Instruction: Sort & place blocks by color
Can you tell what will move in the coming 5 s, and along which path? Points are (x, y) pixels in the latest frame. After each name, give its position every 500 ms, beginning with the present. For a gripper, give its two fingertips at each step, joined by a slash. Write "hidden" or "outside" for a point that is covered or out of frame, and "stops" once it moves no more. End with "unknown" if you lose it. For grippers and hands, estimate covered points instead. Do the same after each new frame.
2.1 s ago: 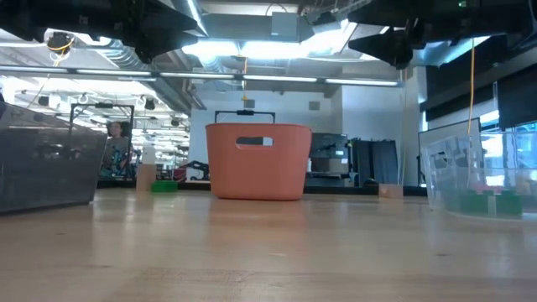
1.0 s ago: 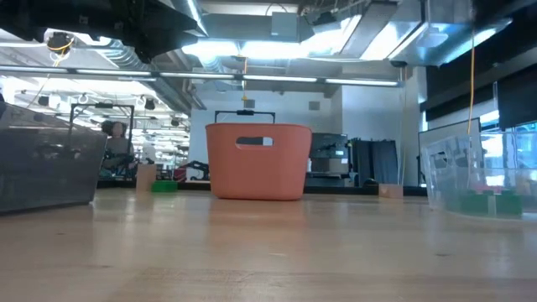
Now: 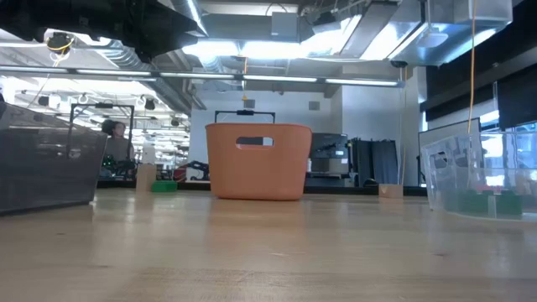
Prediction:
blue block: hidden hidden hidden hidden (347, 68) (295, 48) (289, 65) (288, 105) hidden hidden hidden
robot's left gripper: (197, 38)/(197, 27) (197, 41)/(197, 28) (197, 41)/(197, 28) (197, 41)/(197, 29) (198, 38)/(196, 23) (197, 26)/(193, 8) (197, 31)/(195, 14) (197, 32)/(196, 16) (197, 34)/(196, 18) (197, 38)/(195, 23) (197, 38)/(195, 23)
robot's right gripper: outside outside outside outside (309, 71)/(310, 82) (292, 41)/(291, 49) (289, 65)/(290, 70) (285, 115)/(289, 118) (284, 117)/(289, 123) (284, 80)/(291, 92) (322, 11)/(310, 40)

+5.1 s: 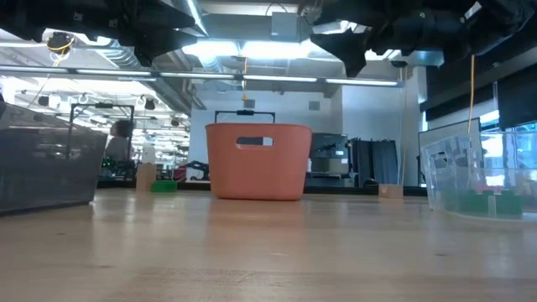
green block: (164, 186) (164, 186) (164, 186) (165, 186) (167, 186) (168, 186) (171, 177) (179, 154) (196, 64) (190, 12) (195, 17)
robot's left gripper: (197, 38)/(195, 23) (177, 98)/(188, 92) (154, 167)/(168, 166) (157, 176)/(173, 175) (158, 185)/(174, 185) (158, 188)/(175, 188) (159, 191)/(170, 192) (174, 155)/(183, 155) (193, 68)/(197, 62) (186, 21)/(184, 9) (184, 16)/(181, 3)
robot's right gripper: (321, 12)/(310, 40) (315, 26)/(309, 51) (315, 29)/(310, 53) (315, 30)/(310, 53) (315, 30)/(310, 54) (315, 30)/(310, 54) (315, 30)/(310, 54) (315, 30)/(310, 54) (315, 30)/(310, 54) (324, 17)/(312, 45) (323, 18)/(311, 45)

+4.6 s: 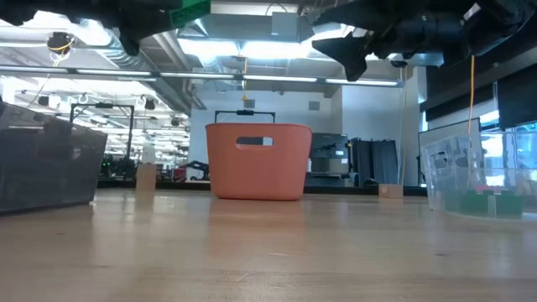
green block: (189, 10) (196, 18) (216, 27) (231, 31) (233, 30) (233, 28) (233, 28) (251, 36) (272, 45) (282, 46) (287, 45)
robot's left gripper: (184, 18)/(182, 5) (185, 18)/(182, 4) (212, 36)/(210, 23) (225, 46)/(224, 34) (226, 44)/(224, 32) (226, 40)/(223, 27) (226, 40)/(223, 27) (242, 42)/(241, 30) (269, 53)/(271, 43) (269, 55)/(273, 46) (276, 49)/(279, 39)
robot's right gripper: (324, 16)/(312, 44) (323, 17)/(311, 45) (319, 13)/(308, 38) (320, 21)/(309, 45) (309, 29)/(300, 52) (297, 26)/(289, 50) stops

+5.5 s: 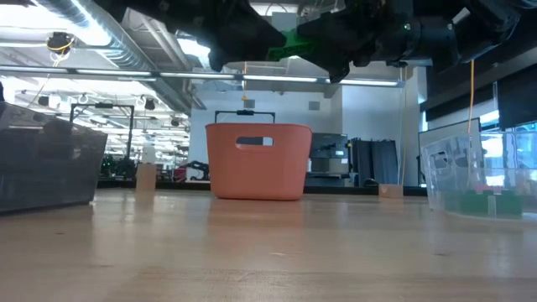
green block: (291, 44) (306, 43) (320, 41) (335, 39) (337, 66) (466, 81) hidden hidden hidden hidden hidden
robot's left gripper: (280, 55)/(284, 45) (271, 57)/(275, 43) (201, 42)/(201, 29) (179, 31)/(174, 17) (179, 34)/(176, 21) stops
robot's right gripper: (297, 30)/(290, 48) (297, 34)/(292, 45) (327, 47)/(322, 55) (342, 31)/(337, 41) (343, 56)/(339, 66) (472, 65)/(465, 76) outside outside outside stops

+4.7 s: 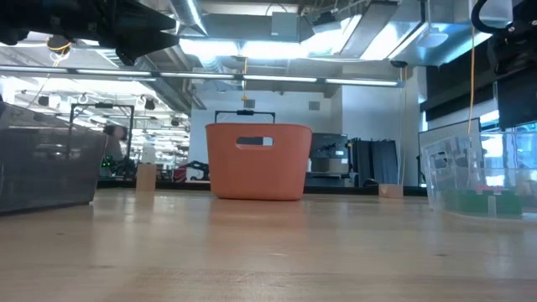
robot's right gripper: outside outside outside outside outside (529, 95)/(521, 119) (465, 74)/(456, 95) (454, 60)/(445, 84) (449, 55)/(443, 67) (453, 60)/(453, 61) (503, 56)/(503, 56)

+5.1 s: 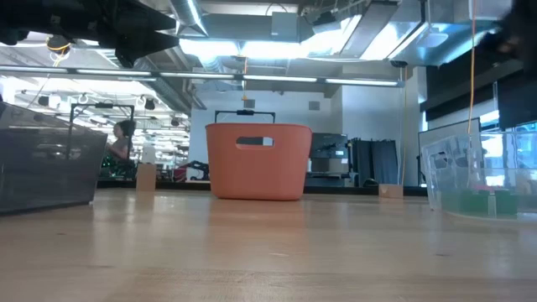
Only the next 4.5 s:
green block: hidden hidden hidden hidden hidden (523, 200) (508, 200) stops
clear plastic bin: (490, 175) (490, 175) (490, 175) (490, 175) (485, 175) (474, 174) (464, 174) stops
green block: (479, 202) (479, 202) (479, 202) (479, 202) (467, 202) (438, 200) (424, 200) stops

